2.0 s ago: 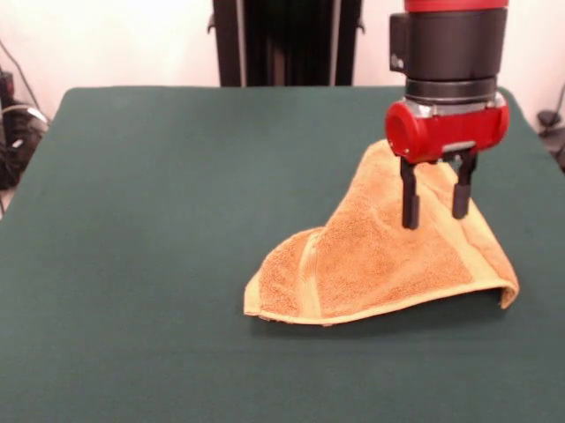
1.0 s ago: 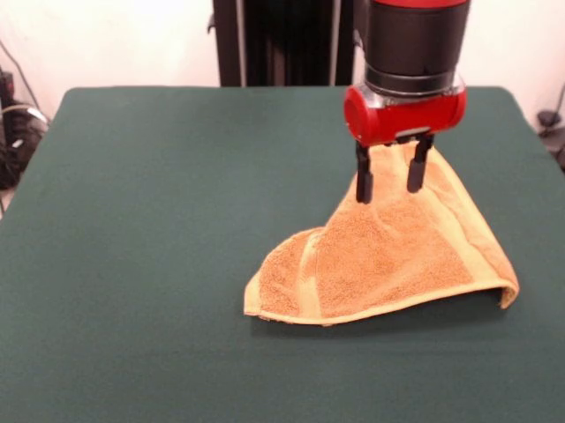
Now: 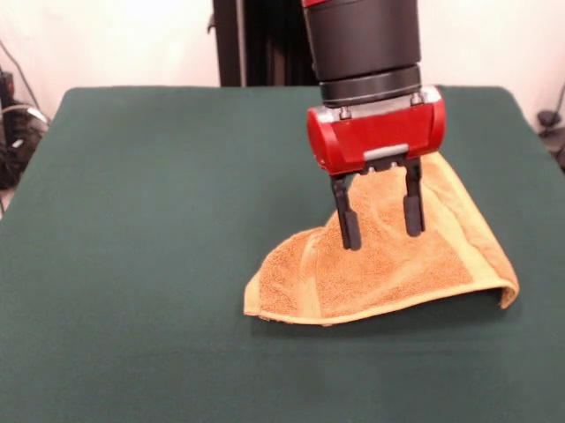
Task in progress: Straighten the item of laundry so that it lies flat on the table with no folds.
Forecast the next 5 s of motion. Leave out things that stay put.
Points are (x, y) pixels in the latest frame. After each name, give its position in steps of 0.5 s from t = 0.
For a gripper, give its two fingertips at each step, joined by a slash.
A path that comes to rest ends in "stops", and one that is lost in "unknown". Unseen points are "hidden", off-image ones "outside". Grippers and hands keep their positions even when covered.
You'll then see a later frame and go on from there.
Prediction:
orange towel: (390, 244) (390, 244) (390, 244) (390, 244) (390, 244) (390, 244) (392, 243) (391, 244) (382, 247) (369, 252) (355, 257)
gripper: (414, 233)/(368, 243) (448, 209)/(408, 223) (469, 184)/(469, 184) (472, 205)/(472, 205) (450, 245)/(450, 245) (424, 268)/(424, 268) (416, 267)/(416, 267) (412, 271)/(412, 271) (390, 275)/(390, 275) (367, 278)/(367, 278) (313, 277)/(313, 277)

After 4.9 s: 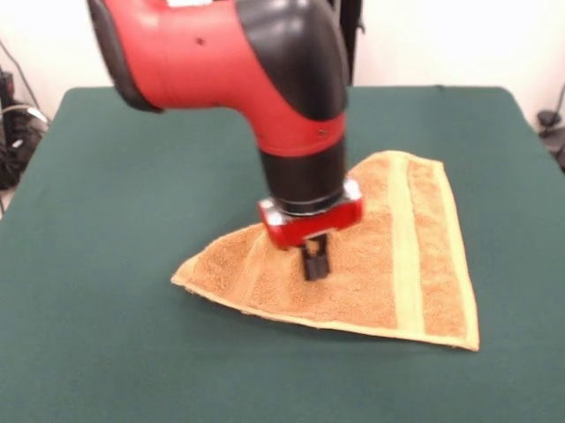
orange towel: (355, 256) (356, 257) (356, 257) (356, 257) (356, 257) (356, 257) (356, 257) (355, 256) (353, 265) (352, 276) (352, 279)
gripper: (326, 276)/(326, 276) (247, 286)/(247, 286) (216, 279)/(216, 279) (278, 256)/(278, 256) (373, 253)/(373, 253) (376, 283)/(376, 283) (348, 305)/(348, 305) (338, 287)/(338, 287) (332, 299)/(332, 299) (335, 333)/(335, 333) (363, 346)/(363, 346)

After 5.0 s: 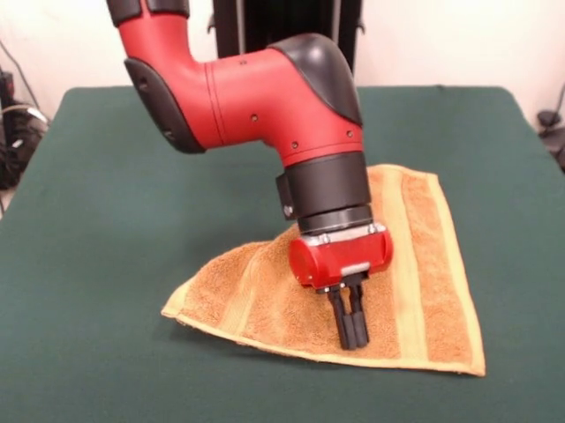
orange towel: (352, 279) (352, 279) (352, 279) (352, 279) (352, 279) (352, 279) (350, 284) (350, 303) (352, 324) (354, 340) (356, 350)
gripper: (363, 346)/(363, 346) (360, 333)/(360, 333) (360, 282)/(360, 282) (442, 276)/(442, 276) (458, 281)/(458, 281) (422, 278)/(422, 278) (412, 291)/(412, 291) (417, 326)/(417, 326) (422, 372)/(422, 372) (422, 406)/(422, 406) outside

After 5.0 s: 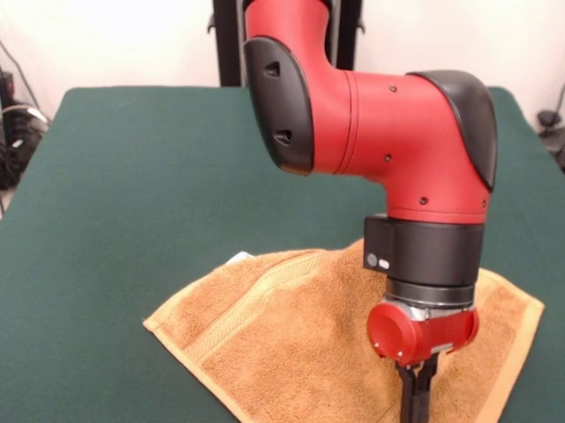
gripper: outside outside outside outside outside (356, 417)/(356, 417) (340, 346)/(340, 346) (358, 317)/(358, 317) (307, 271)/(307, 271) (281, 242)/(281, 242) (249, 255)/(249, 255)

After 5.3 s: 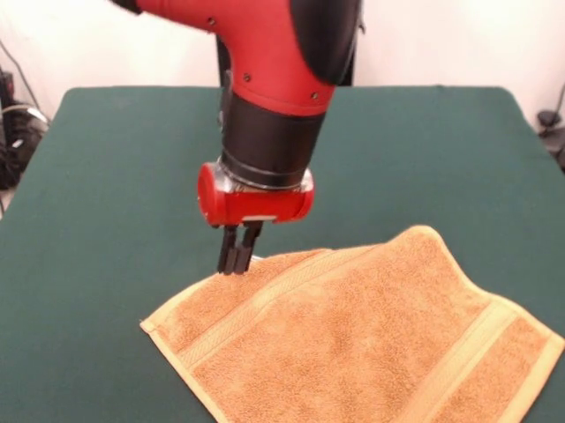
gripper: (236, 271)/(236, 271) (240, 293)/(240, 293) (248, 299)/(248, 299) (248, 299)/(248, 299) (251, 301)/(243, 302) (254, 300)/(236, 304) (254, 300)/(236, 304) (253, 300)/(233, 303) (253, 301)/(227, 306) (253, 301)/(219, 307) (253, 301)/(218, 307)

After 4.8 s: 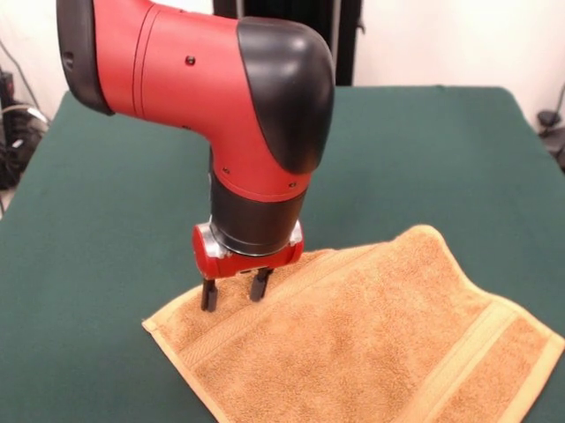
orange towel: (358, 358) (358, 358) (358, 358) (358, 358) (338, 347) (249, 321) (194, 309) (185, 307) (180, 307) stops
gripper: (253, 301)/(218, 307) (241, 308)/(232, 309) (236, 309)/(236, 309) (234, 304)/(234, 304) (212, 273)/(212, 273) (135, 229)/(135, 229) (100, 214)/(100, 214) (94, 213)/(94, 213) (85, 218)/(85, 218) (84, 224)/(84, 224) (89, 237)/(89, 237)

